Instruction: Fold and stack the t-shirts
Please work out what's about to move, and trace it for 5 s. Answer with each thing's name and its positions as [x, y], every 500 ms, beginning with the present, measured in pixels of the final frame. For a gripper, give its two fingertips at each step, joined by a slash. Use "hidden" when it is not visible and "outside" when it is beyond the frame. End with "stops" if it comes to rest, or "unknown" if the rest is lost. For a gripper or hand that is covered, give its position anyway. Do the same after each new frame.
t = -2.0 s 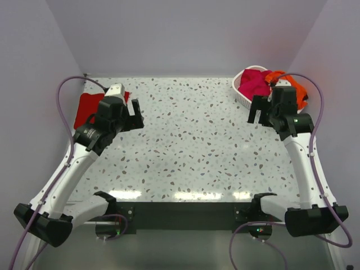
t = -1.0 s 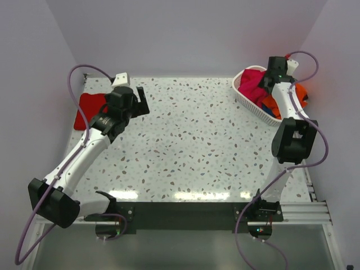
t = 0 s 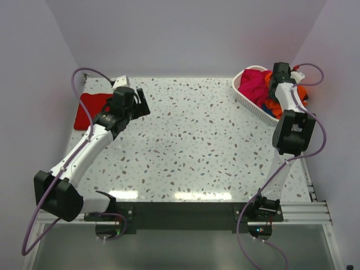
orange t-shirt: [286, 93] [284, 91] [281, 88] [281, 78] [284, 71] [291, 66] [295, 66] [281, 67] [242, 92] [204, 117] [199, 120]
dark blue t-shirt: [280, 103] [277, 98] [274, 93] [274, 77] [281, 68] [286, 65] hidden [289, 102] [286, 99] [283, 95] [282, 95]
robot's left gripper: [126, 112]/[146, 107] [123, 110]/[142, 104] [123, 106]/[143, 102] [123, 105]/[142, 101] [121, 105]/[141, 101] [121, 106]/[140, 102] [118, 109]/[138, 106] [118, 111]/[137, 107] [116, 113]/[135, 109] [126, 118]/[146, 115] [145, 126]/[163, 126]
robot's right gripper: [277, 100]/[278, 101] [289, 93]/[289, 94] [303, 73]/[303, 73] [309, 45]/[310, 45] [314, 26]/[314, 26] outside outside outside outside [213, 109]/[227, 116] [209, 122]/[223, 125]

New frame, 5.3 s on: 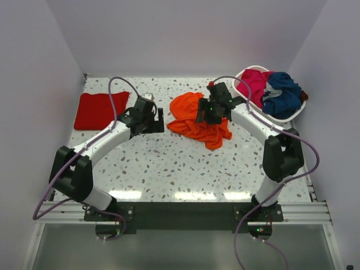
orange t-shirt: [199, 120] [199, 120] [199, 120] [199, 120] [207, 115] [225, 123] [234, 127] stops
robot's left gripper: [144, 129]/[162, 128] [141, 133]/[160, 131] [140, 132]/[159, 130] [139, 132]/[158, 130] [145, 123]/[164, 123] [177, 124]/[193, 131] [190, 130]/[202, 137] [199, 136]/[208, 143] [204, 137]/[211, 143] [206, 139]/[211, 144] [208, 141]/[210, 143]
robot's right gripper: [196, 122]/[207, 123] [194, 128]/[201, 128] [195, 131]/[200, 131] [197, 129]/[197, 129] [231, 83]/[231, 83] [277, 94]/[277, 94] [284, 103]/[284, 103] [285, 104]/[285, 104] stops

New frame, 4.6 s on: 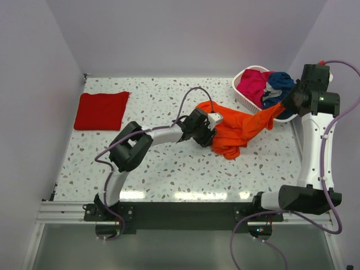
orange t-shirt: [235, 127] [234, 127] [223, 117] [205, 93] [204, 67] [205, 86] [201, 89] [204, 67] [213, 83] [203, 130] [193, 141]
robot's left gripper: [206, 138]/[211, 144] [209, 141]/[209, 142] [178, 121]/[179, 121] [138, 74]/[138, 74] [106, 44]/[106, 44] [76, 33]/[76, 33] [131, 56]/[131, 56] [113, 38]/[113, 38] [79, 32]/[79, 32] [128, 78]/[128, 78] [126, 78]/[144, 82]
robot's right gripper: [287, 105]/[287, 105] [287, 106]/[287, 106] [287, 98]/[287, 98] [288, 58]/[288, 58] [309, 26]/[309, 26] outside [285, 45]/[285, 45] [303, 25]/[303, 25] [347, 5]/[347, 5] [258, 52]/[258, 52] [228, 86]/[244, 93]

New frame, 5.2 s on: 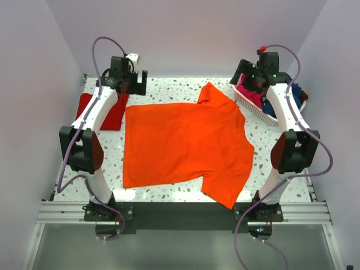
orange t-shirt: [190, 144] [190, 144] [190, 144] [190, 138] [190, 132] stops
robot's left gripper: [127, 88]/[145, 91] [136, 119]/[153, 118] [139, 126]/[155, 124] [142, 117]/[158, 115] [143, 107]/[158, 106] [134, 107]/[151, 106] [117, 157]/[134, 148] [119, 166]/[133, 155] [119, 169]/[132, 159] [120, 167]/[130, 159] [124, 162]/[126, 160]
robot's right gripper: [231, 83]/[247, 89] [216, 109]/[231, 114] [216, 119]/[231, 124] [218, 115]/[234, 119] [218, 109]/[234, 113] [215, 106]/[230, 110] [215, 106]/[231, 111] [215, 111]/[231, 116] stops

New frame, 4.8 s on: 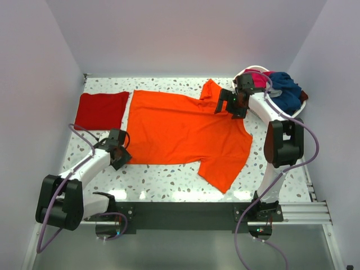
orange t-shirt: [190, 132] [190, 132] [191, 131] [191, 131] [190, 127] [189, 122] [188, 121] [188, 121] [188, 121] [187, 121] [184, 121]
robot's left gripper: [122, 165]/[128, 160] [126, 159]/[126, 159] [128, 151]/[128, 151] [128, 149]/[128, 149] [122, 150]/[122, 150] [122, 139]/[122, 139] [122, 138]/[123, 138] [121, 137]/[121, 137] [120, 138]/[120, 138] [118, 141]/[118, 141] [116, 144]/[116, 144]
robot's right gripper: [216, 113]/[232, 118] [217, 114]/[233, 119] [221, 133]/[238, 138] [221, 139]/[237, 145] [219, 134]/[235, 139] [215, 120]/[230, 125] [217, 133]/[233, 138] [219, 153]/[236, 158] [220, 157]/[234, 163] [223, 161]/[228, 163] [222, 151]/[222, 151]

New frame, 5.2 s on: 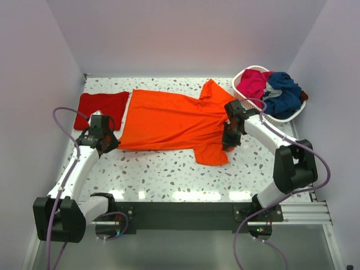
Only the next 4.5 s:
orange t-shirt: [183, 121] [181, 125] [182, 128] [183, 130] stops
robot's left gripper: [115, 145]/[115, 145] [115, 150]/[115, 150] [118, 151]/[118, 151] [119, 151]/[119, 151] [122, 149]/[122, 149] stops
robot's right gripper: [223, 149]/[223, 149] [228, 150]/[228, 150] [234, 154]/[234, 154] [236, 159]/[236, 159] [224, 156]/[229, 157] [229, 160]/[239, 162] [229, 160]/[239, 162] [232, 165]/[240, 167] [237, 166]/[239, 166] [236, 165]/[242, 167]

